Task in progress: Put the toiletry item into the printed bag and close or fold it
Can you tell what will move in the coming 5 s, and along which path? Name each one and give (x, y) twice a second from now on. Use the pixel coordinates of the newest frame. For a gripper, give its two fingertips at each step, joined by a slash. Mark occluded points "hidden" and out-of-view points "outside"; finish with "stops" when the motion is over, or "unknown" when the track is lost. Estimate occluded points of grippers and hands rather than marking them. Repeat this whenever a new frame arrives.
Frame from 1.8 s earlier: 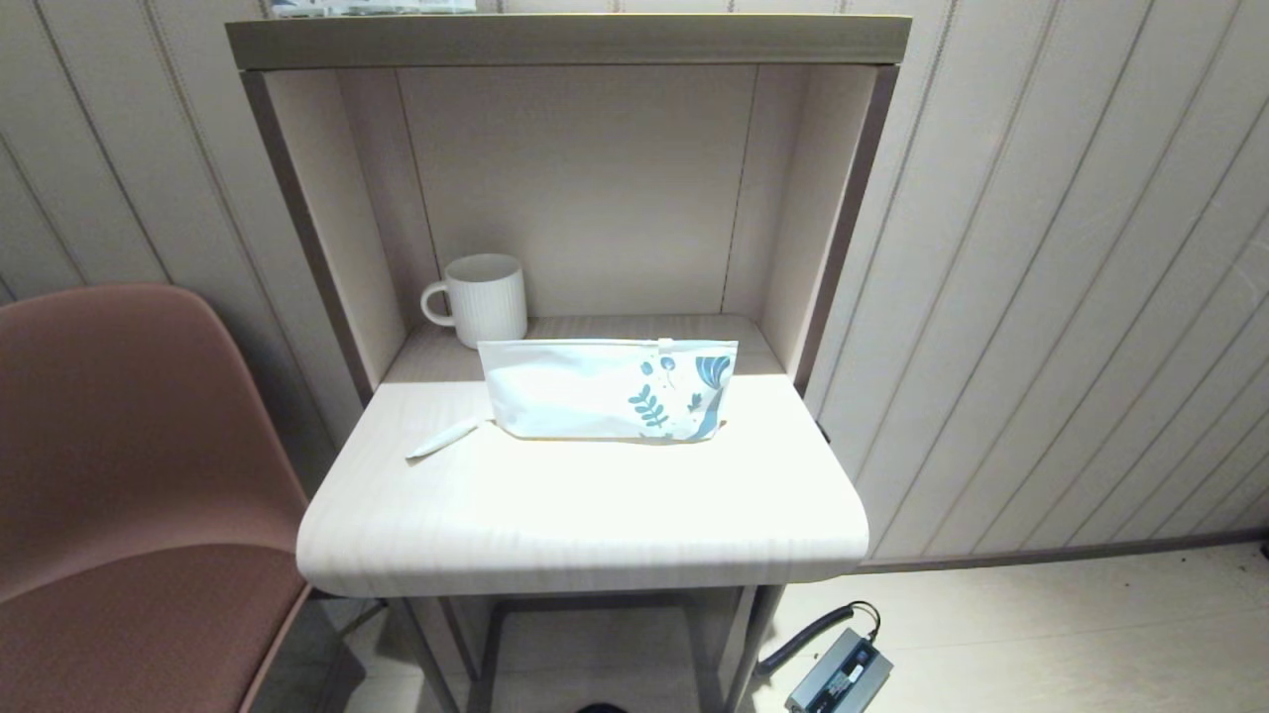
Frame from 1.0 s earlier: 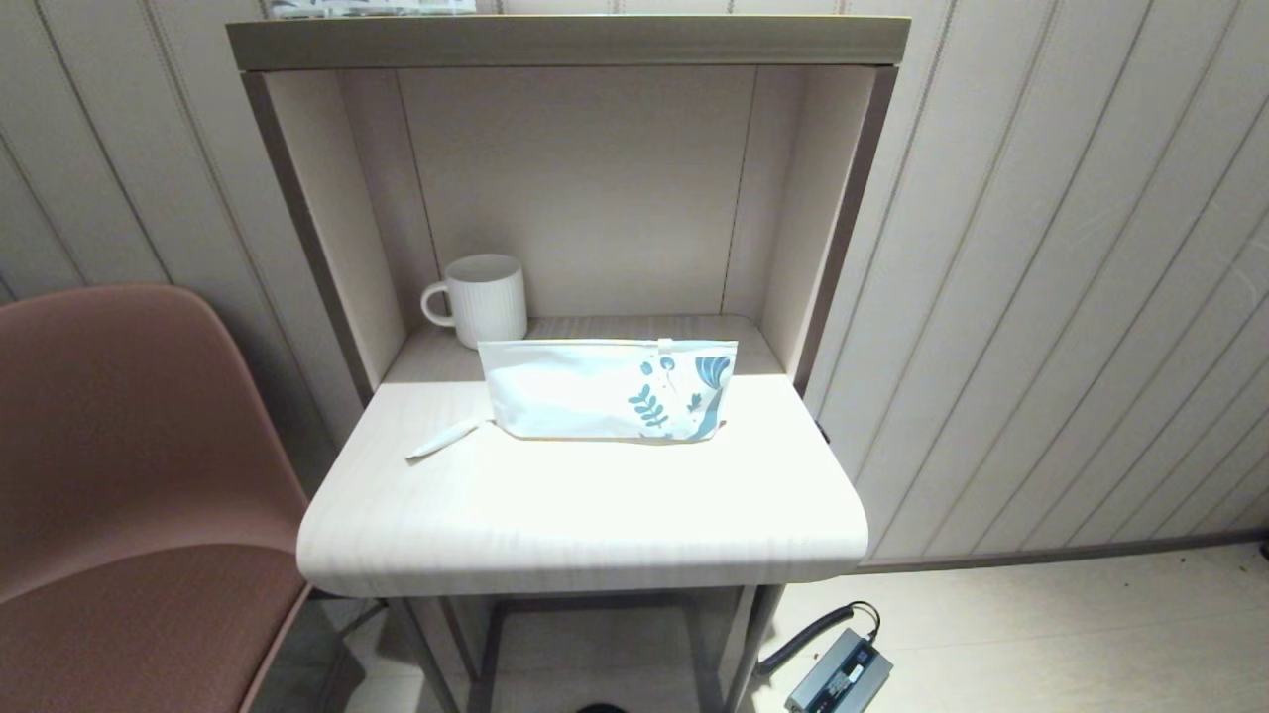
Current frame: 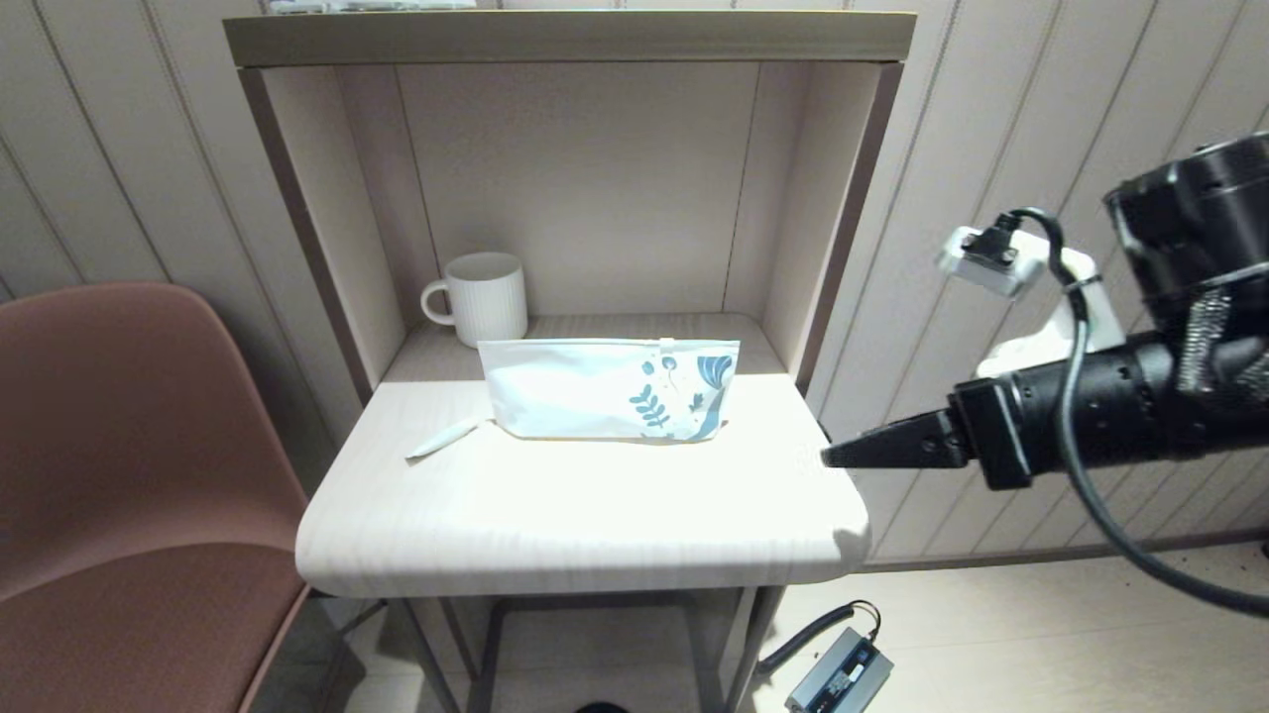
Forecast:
white leaf-printed zip bag: (609, 390) (609, 390) (609, 390) (609, 390) (609, 390) (609, 390) (609, 390) (610, 390) (613, 383) (654, 385) (748, 398)
robot's right gripper: (827, 458)/(865, 442) (759, 389)/(810, 374) (707, 393)/(753, 370) (685, 399)/(715, 364) (669, 412)/(697, 372) (653, 414)/(681, 370) (655, 410)/(682, 367) (662, 401)/(680, 371) (669, 387)/(670, 386) (706, 383)/(707, 381) (807, 387)/(809, 384)

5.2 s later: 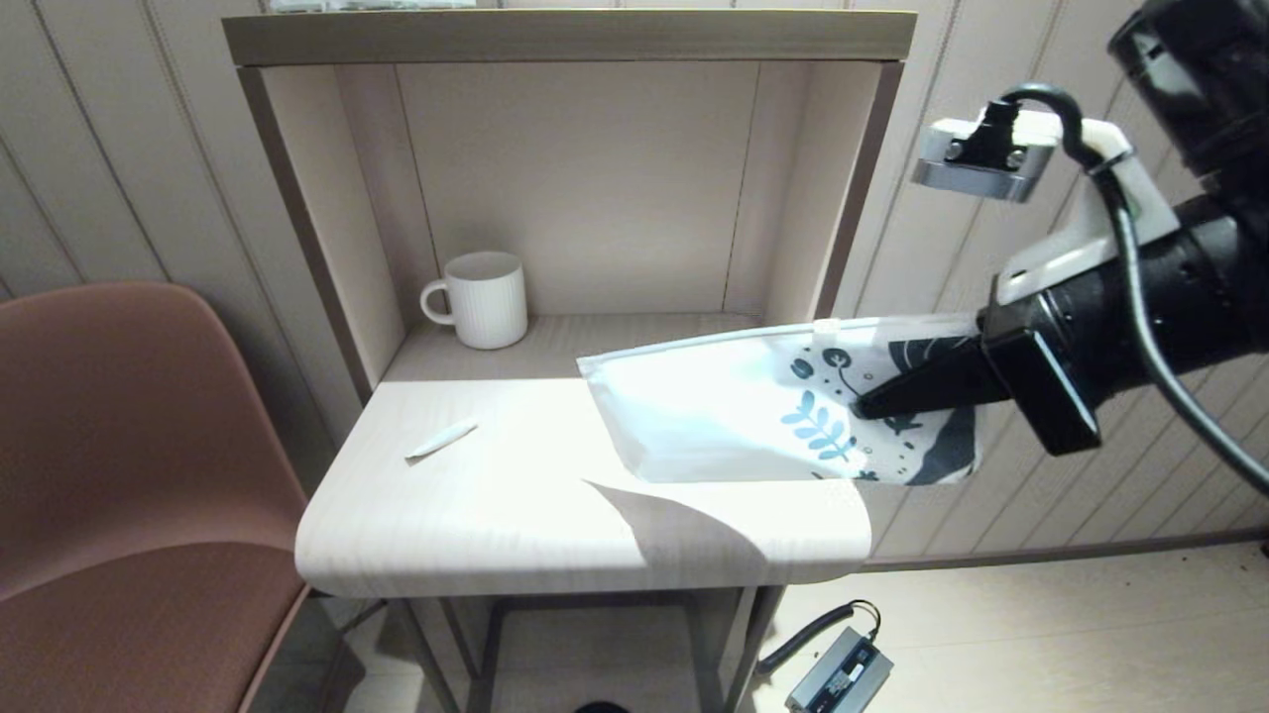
white leaf-printed zip bag: (791, 404) (704, 394) (632, 397) (600, 428) (584, 441) (580, 444) stops
robot's left gripper: outside outside (107, 237)/(108, 238) (579, 241)/(580, 243) (633, 337)/(659, 407) (652, 359)/(687, 452) (659, 360)/(699, 458) (651, 346)/(695, 445) (634, 349)/(677, 451) (621, 333)/(663, 431) (621, 334)/(663, 431)
robot's right gripper: (853, 409)/(855, 406) (766, 412)/(768, 409) (708, 411)/(710, 408) (680, 440)/(682, 437) (659, 443)/(661, 440) (656, 452)/(658, 449) (659, 448)/(660, 445) (657, 447)/(659, 444) stops

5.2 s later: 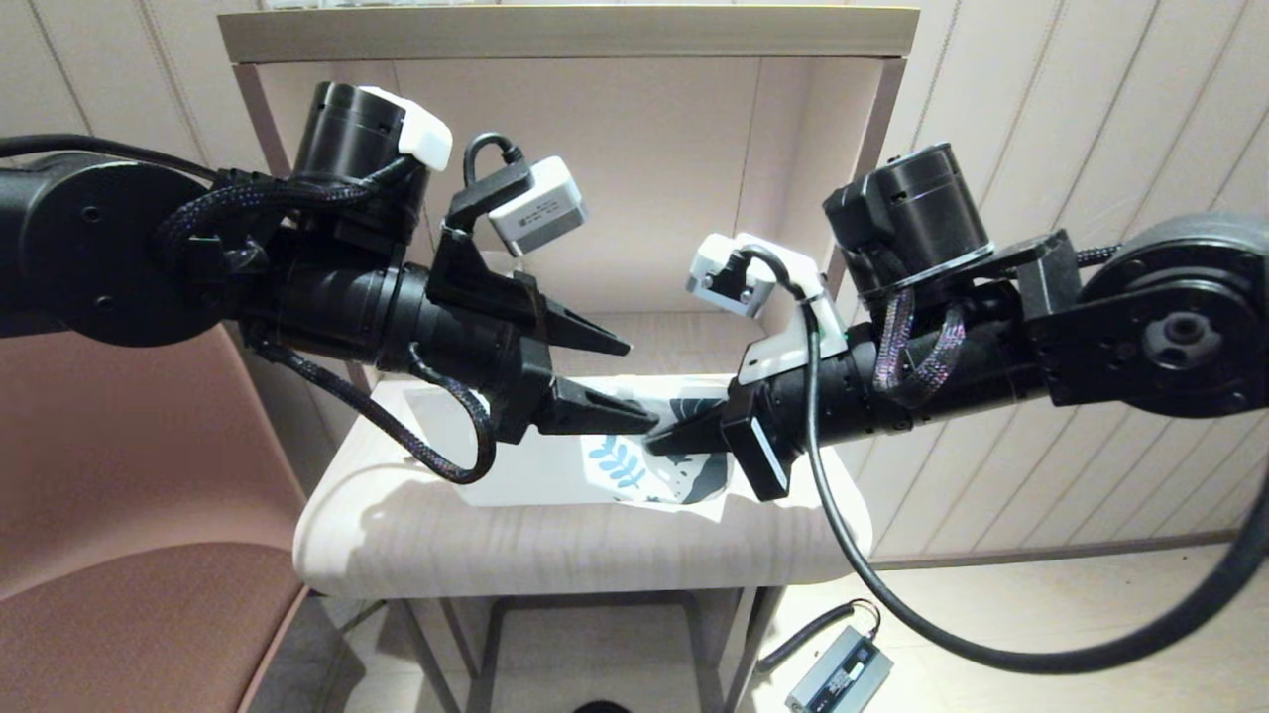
white leaf-printed zip bag: (569, 442) (569, 441) (572, 439) (584, 435) (605, 426) (629, 421) (644, 419) (651, 418) stops
robot's left gripper: (626, 346)/(656, 418) (639, 382)/(641, 385) (635, 398)/(636, 402) (620, 392)/(622, 396) (593, 396)/(595, 399) (562, 399)/(564, 402) (532, 407)/(533, 410) (515, 407)/(516, 410) (520, 398)/(521, 400) (523, 394)/(528, 414) (523, 388)/(534, 440)
robot's right gripper: (648, 447)/(649, 444) (647, 447)/(649, 444) (646, 445)/(648, 441) (666, 437)/(668, 434) (684, 427)/(686, 424) (707, 417)/(709, 414) (720, 414)/(721, 411) (733, 405)/(735, 402) (732, 417)/(733, 414) stops

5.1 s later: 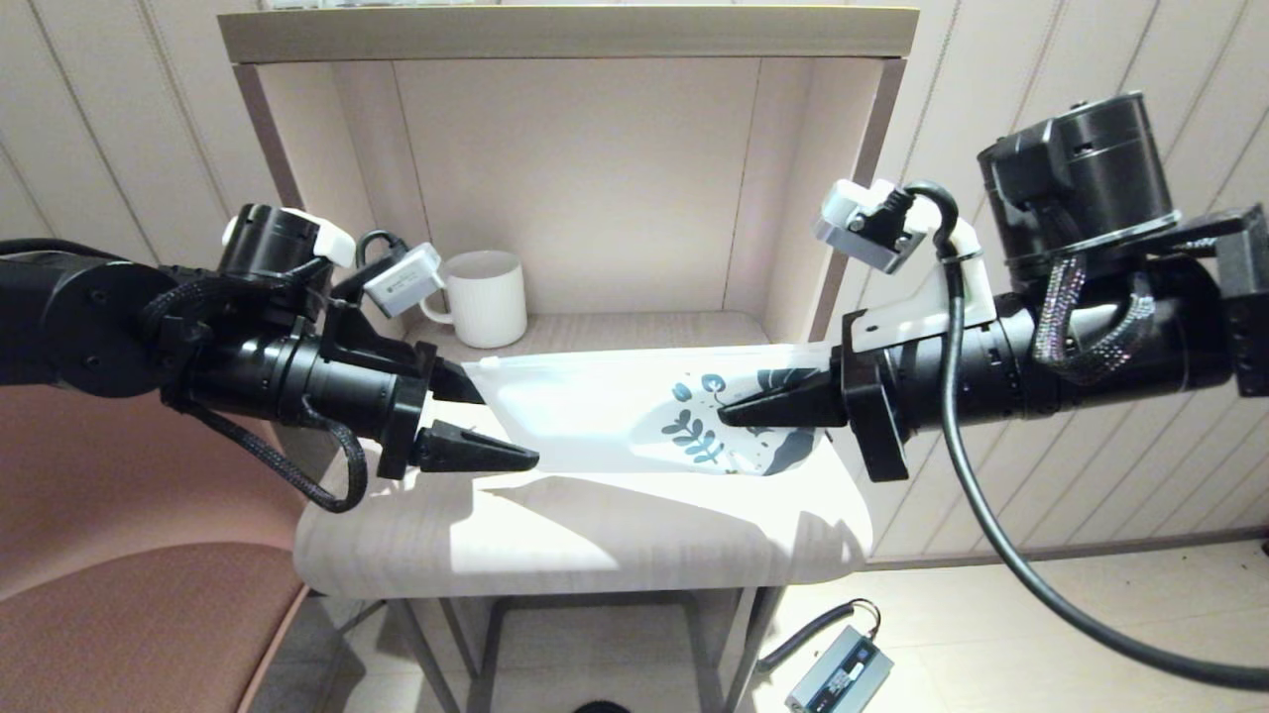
white leaf-printed zip bag: (650, 410) (650, 412) (649, 415) (643, 412) (634, 402) (624, 407) (626, 422) (632, 424) (637, 423) (641, 440) (656, 435)
robot's left gripper: (525, 400)/(535, 455) (514, 399)/(526, 460) (517, 391)/(529, 453) (527, 403)/(530, 418) (535, 413)/(535, 414) (556, 425)/(556, 427) (584, 435)/(584, 436) (559, 427)/(560, 428) (550, 410)/(551, 411) (542, 396)/(548, 424) (489, 387)/(498, 434)
robot's right gripper: (724, 416)/(725, 413) (724, 417)/(726, 414) (722, 422)/(723, 419) (719, 423)/(720, 420) (714, 429)/(715, 426) (661, 425)/(662, 422) (636, 441)/(638, 438) (668, 446)/(669, 443) (703, 458)/(705, 455) (709, 455)/(710, 452) (730, 441)/(732, 438)

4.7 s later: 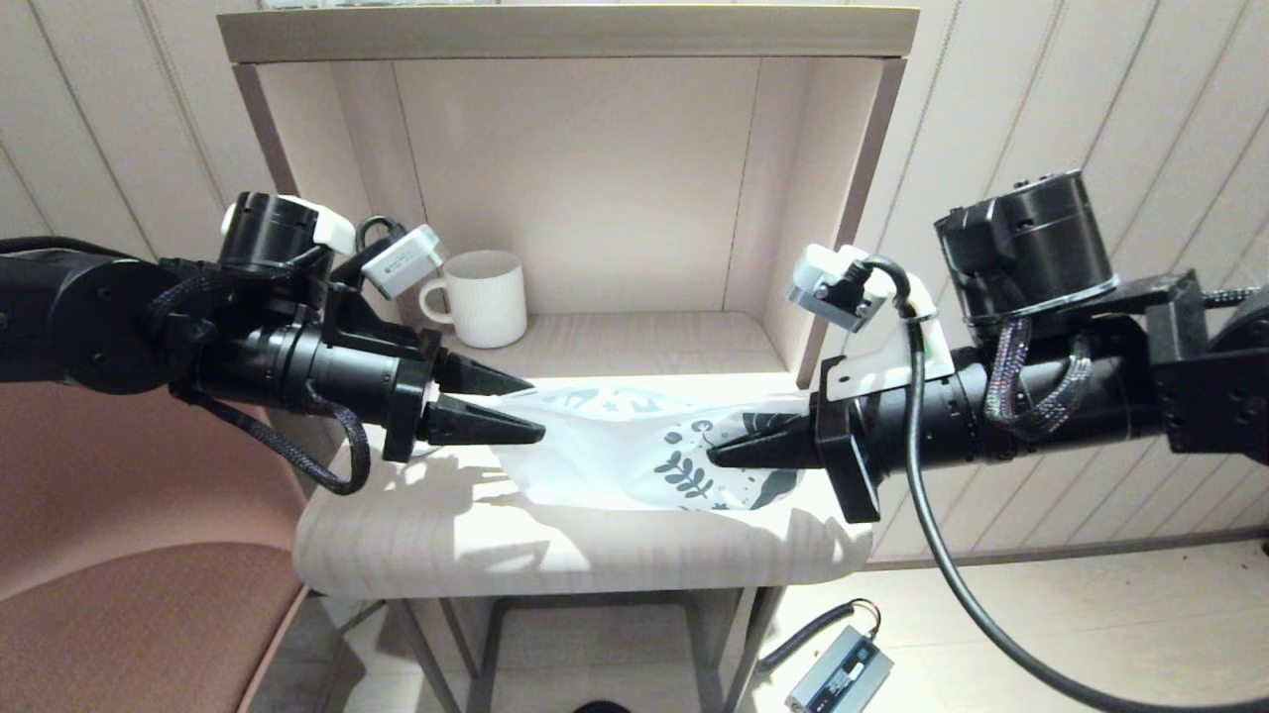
white leaf-printed zip bag: (642, 448) (663, 429) (683, 411) (702, 394) (711, 391) (719, 389) (727, 390) (736, 392) (729, 391) (719, 390) (690, 422)
small white toothpaste tube: (442, 442) (442, 442) (442, 442) (442, 442) (442, 442) (442, 442) (442, 442) (442, 442) (431, 401) (417, 350) (412, 244)
robot's left gripper: (533, 390)/(540, 428) (460, 387)/(469, 435) (396, 422)/(418, 473) (378, 446)/(380, 448) (388, 394)/(420, 415) (409, 407)/(459, 440) (421, 410)/(476, 447) (437, 428)/(464, 447) (450, 424)/(453, 426) (443, 373)/(447, 376) (425, 213)/(427, 215)
robot's right gripper: (714, 456)/(715, 453) (740, 432)/(741, 429) (766, 417)/(767, 414) (783, 411)/(784, 408) (791, 404)/(792, 401) (801, 401)/(802, 398) (805, 410)/(806, 407) (810, 412)/(811, 410) (813, 411)/(814, 408) (810, 406)/(811, 402) (764, 442)/(765, 438)

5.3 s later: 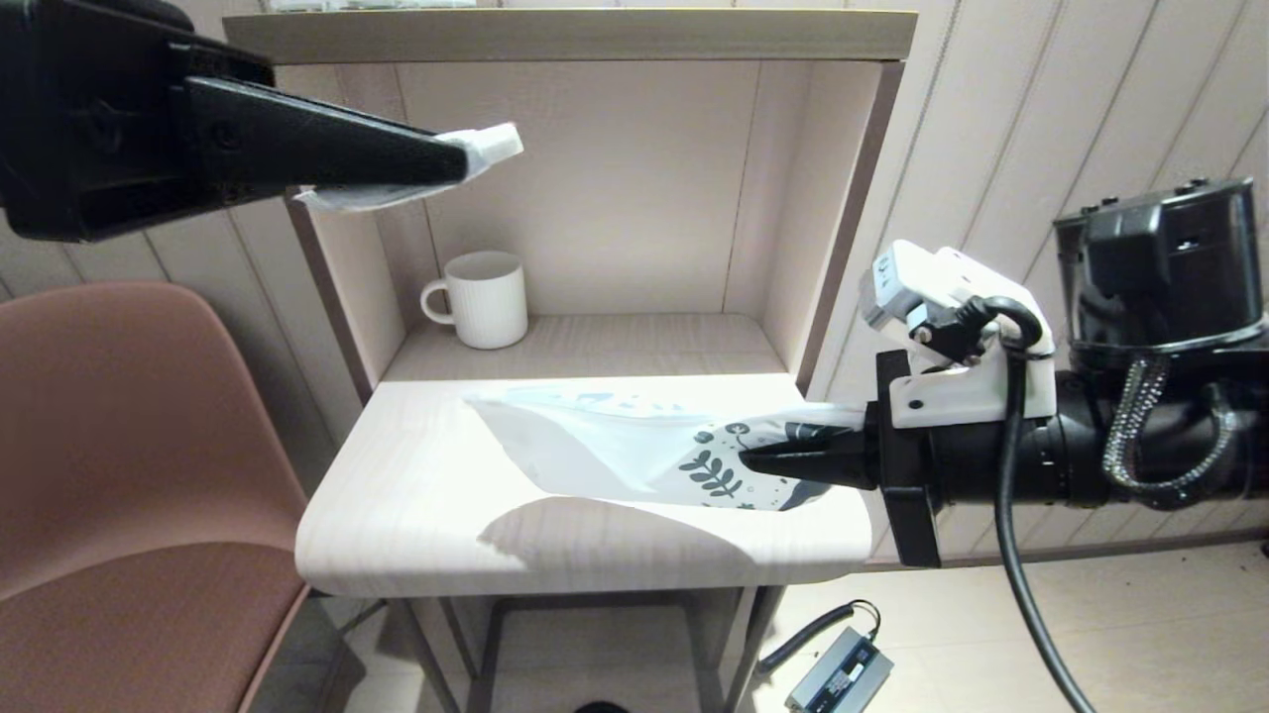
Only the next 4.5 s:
white leaf-printed zip bag: (670, 448) (647, 453) (627, 458) (631, 459) (632, 459) (633, 459) (634, 459) (628, 453) (623, 454) (623, 463)
small white toothpaste tube: (412, 172) (547, 278) (661, 373) (640, 393) (629, 398) (618, 403) (608, 403) (603, 363) (597, 362) (612, 403)
robot's left gripper: (469, 165)/(468, 166) (667, 399)/(666, 406) (701, 375)/(701, 381) (676, 396)/(676, 402) (667, 412)/(668, 419) (662, 415)/(662, 421) (640, 410)/(640, 416) (641, 370)/(642, 376) (637, 372)/(637, 378) (646, 407)/(646, 413)
robot's right gripper: (745, 460)/(746, 456) (721, 454)/(722, 449) (719, 471)/(720, 466) (720, 470)/(721, 466) (720, 469)/(721, 465) stops

